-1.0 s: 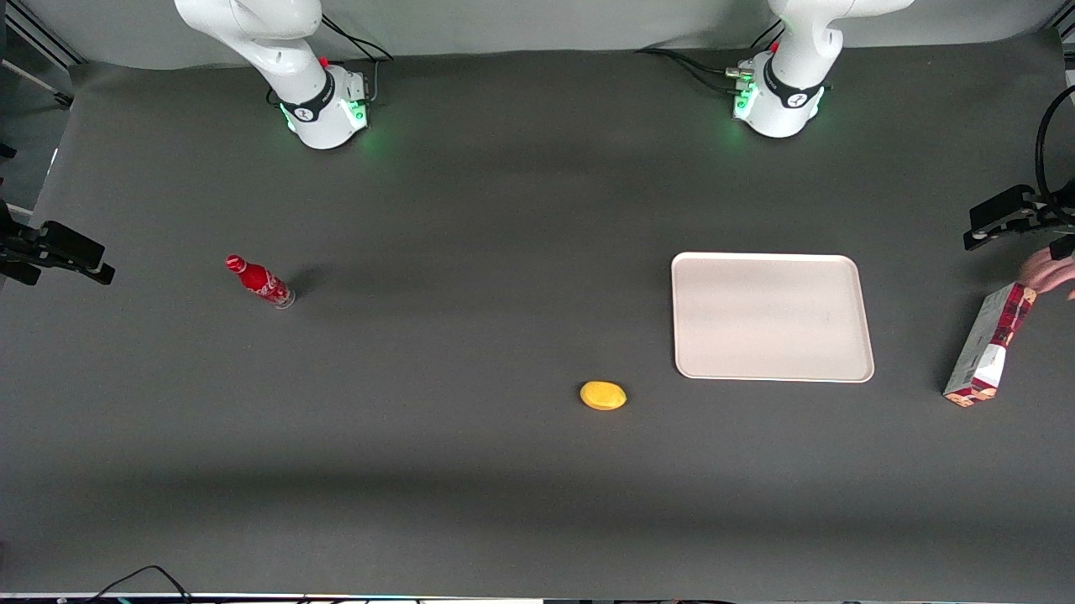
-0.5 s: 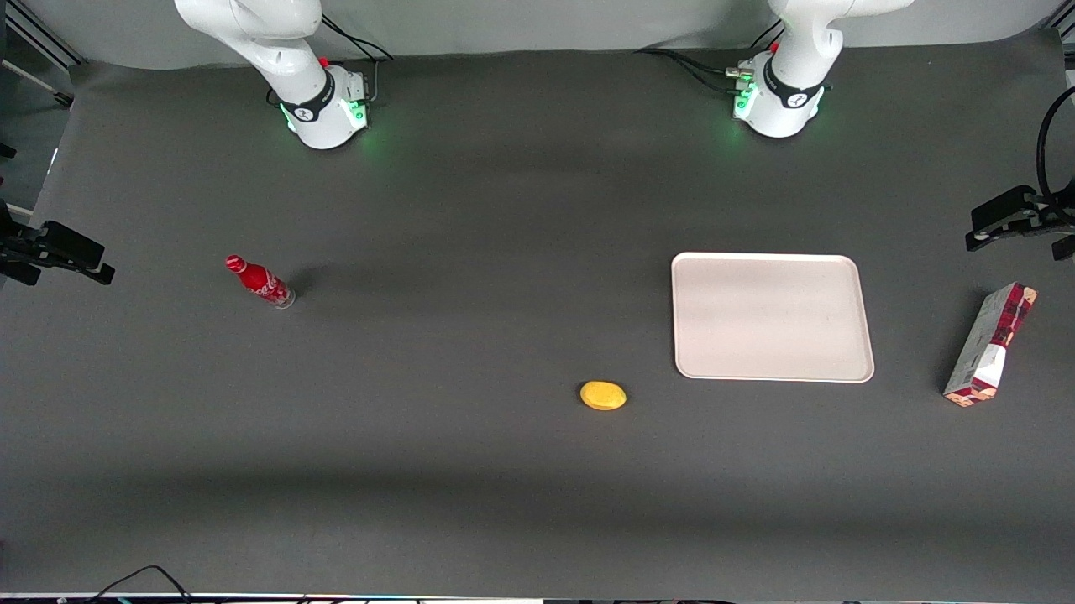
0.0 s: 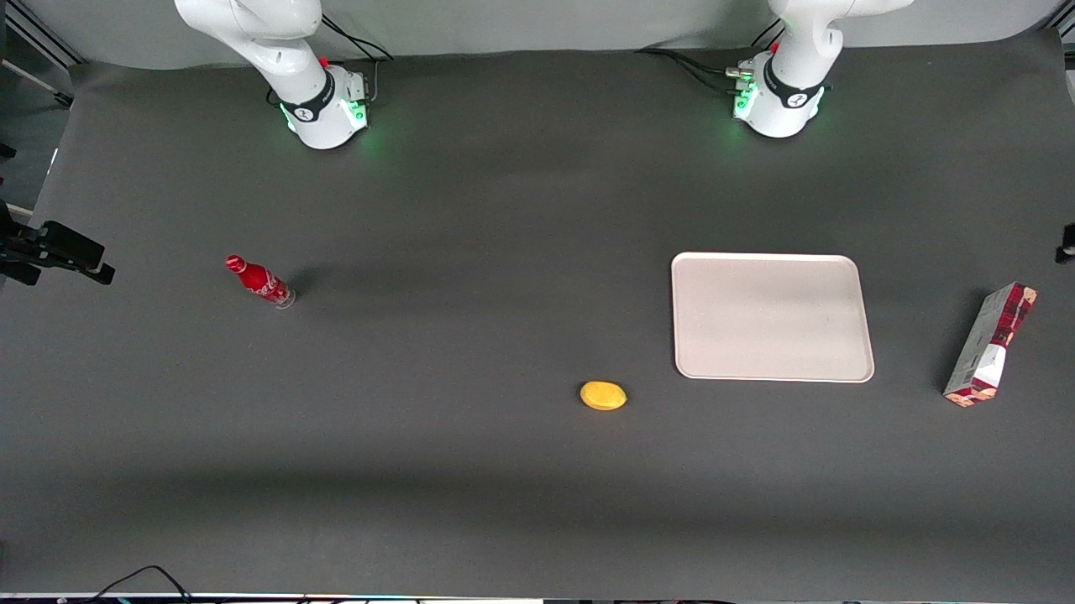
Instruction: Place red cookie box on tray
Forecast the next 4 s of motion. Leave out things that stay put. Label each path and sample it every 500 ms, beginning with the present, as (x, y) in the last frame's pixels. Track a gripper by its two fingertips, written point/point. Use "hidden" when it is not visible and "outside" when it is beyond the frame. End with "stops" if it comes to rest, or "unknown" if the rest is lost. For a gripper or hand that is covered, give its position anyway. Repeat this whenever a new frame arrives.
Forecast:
red cookie box: (989, 344) (989, 344) (989, 344) (984, 341) hidden (993, 247) (932, 265) (876, 288) (853, 302)
robot gripper: outside (1025, 332)/(1065, 347) (976, 336)/(1015, 348) (976, 336)/(1003, 344) outside (991, 263)/(1031, 262) (925, 274)/(959, 273) (864, 293)/(894, 293) (840, 307)/(870, 307)

